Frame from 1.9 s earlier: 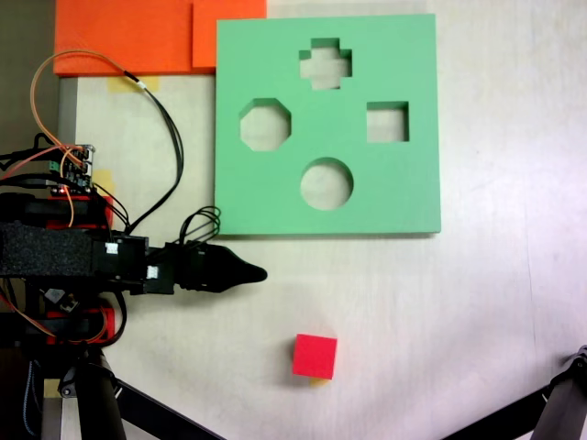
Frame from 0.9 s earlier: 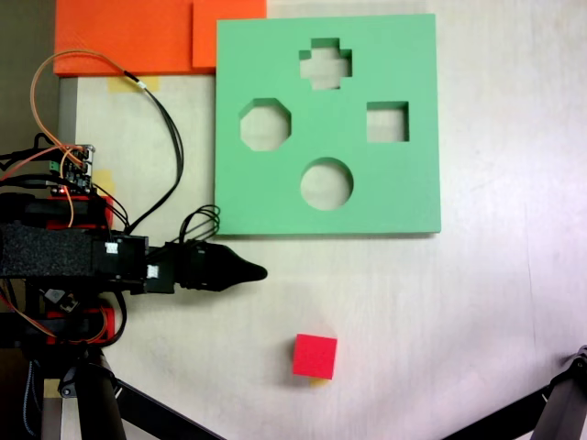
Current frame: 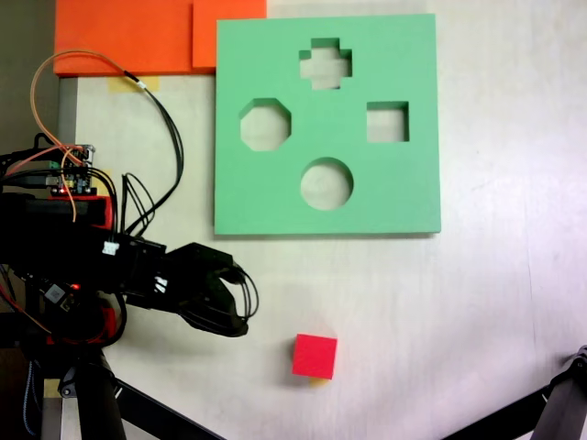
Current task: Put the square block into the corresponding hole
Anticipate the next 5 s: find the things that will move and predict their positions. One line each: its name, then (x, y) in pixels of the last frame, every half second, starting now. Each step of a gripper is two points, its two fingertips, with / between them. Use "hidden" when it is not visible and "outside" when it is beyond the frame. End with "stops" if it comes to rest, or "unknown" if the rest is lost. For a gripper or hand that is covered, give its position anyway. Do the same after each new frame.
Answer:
red square block: (315, 356) (315, 356) (315, 356) (315, 356) (316, 355) (315, 351) (308, 342) (302, 334) (314, 248) (353, 165) (377, 126)
gripper: (261, 316)/(229, 284) (288, 367)/(229, 293) (330, 390)/(270, 310) (343, 380)/(283, 306) (346, 382)/(289, 309) (325, 360)/(293, 318) (312, 353)/(286, 317) (307, 350)/(280, 315) (314, 283)/(279, 253) (354, 184)/(314, 165) (390, 139)/(348, 127)

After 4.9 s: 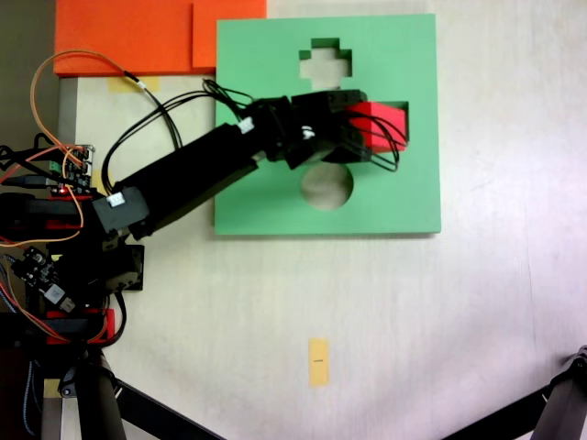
red square block: (377, 127) (378, 121) (377, 118) (379, 118) (382, 118) (386, 116) (389, 115) stops
gripper: (391, 145)/(349, 131) (392, 136)/(350, 125) (390, 131)/(348, 121) (392, 131)/(351, 120) (396, 131)/(355, 120) (401, 130)/(361, 119) (414, 126)/(374, 115) (436, 124)/(384, 110) (448, 117)/(350, 94) (331, 218)/(267, 197) (304, 307)/(263, 286)

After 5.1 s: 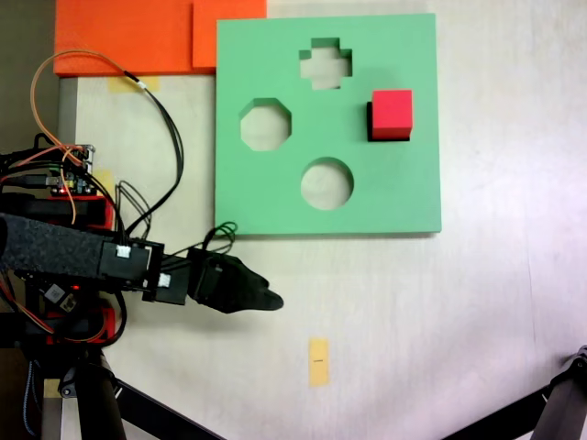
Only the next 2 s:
gripper: (302, 298)/(269, 283) (268, 282)/(230, 274) stops

